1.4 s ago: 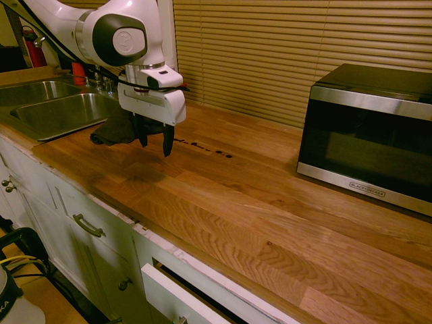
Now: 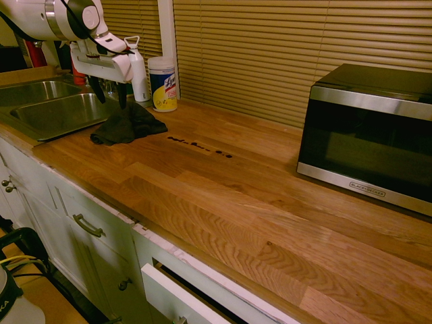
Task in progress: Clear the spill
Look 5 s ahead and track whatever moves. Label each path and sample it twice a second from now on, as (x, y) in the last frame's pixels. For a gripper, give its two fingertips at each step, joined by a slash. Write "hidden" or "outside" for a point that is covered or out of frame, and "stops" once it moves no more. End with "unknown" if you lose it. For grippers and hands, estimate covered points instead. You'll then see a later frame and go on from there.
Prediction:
dark cloth: (128, 126) (128, 126) (128, 126) (129, 126) (135, 127) (157, 132) (185, 141) (212, 150) (227, 154) (211, 149) (180, 140)
gripper: (124, 105)/(105, 99) (132, 110)/(117, 107) (136, 114)/(123, 112) (139, 117)/(130, 115) (146, 119)/(141, 118) (171, 124)/(168, 123) (203, 135)/(200, 134) (234, 146)/(231, 145) (241, 149)/(238, 148) (213, 139)/(210, 138) (170, 129)/(168, 128)

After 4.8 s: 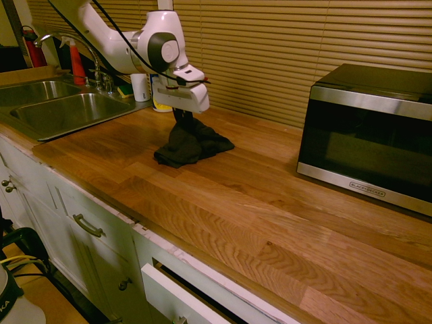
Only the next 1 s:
dark cloth: (192, 144) (163, 135) (138, 128)
gripper: (187, 132)/(185, 131) (149, 123)/(147, 122) (135, 116)/(132, 115)

